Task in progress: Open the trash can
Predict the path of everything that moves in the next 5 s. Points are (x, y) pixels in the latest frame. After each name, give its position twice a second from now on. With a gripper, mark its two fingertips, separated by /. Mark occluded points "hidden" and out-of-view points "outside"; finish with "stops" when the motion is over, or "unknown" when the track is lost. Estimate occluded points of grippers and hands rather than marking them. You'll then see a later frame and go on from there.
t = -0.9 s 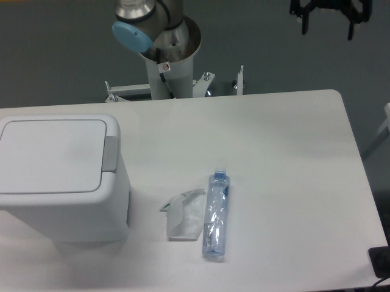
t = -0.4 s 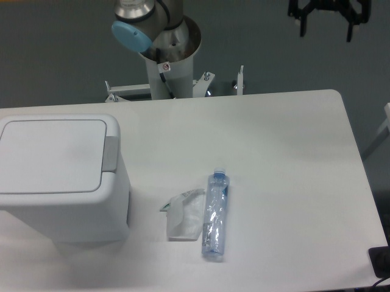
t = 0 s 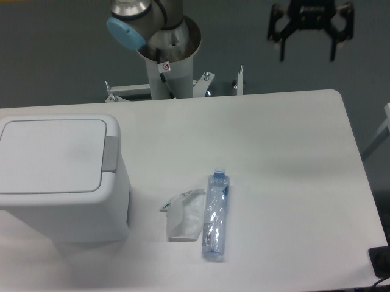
white trash can lid: (52, 156) (52, 156) (52, 156) (52, 156) (52, 156) (52, 156) (52, 156) (25, 136) (10, 131) (6, 139) (3, 145)
gripper: (329, 58)/(284, 59) (270, 112)/(224, 118) (197, 138)/(154, 138) (162, 150)/(119, 148) (161, 155)/(118, 153) (158, 158)/(116, 157) (158, 159)/(116, 157) (157, 160)/(115, 158) (156, 161)/(115, 159) (221, 138)/(172, 137) (339, 101)/(293, 112)

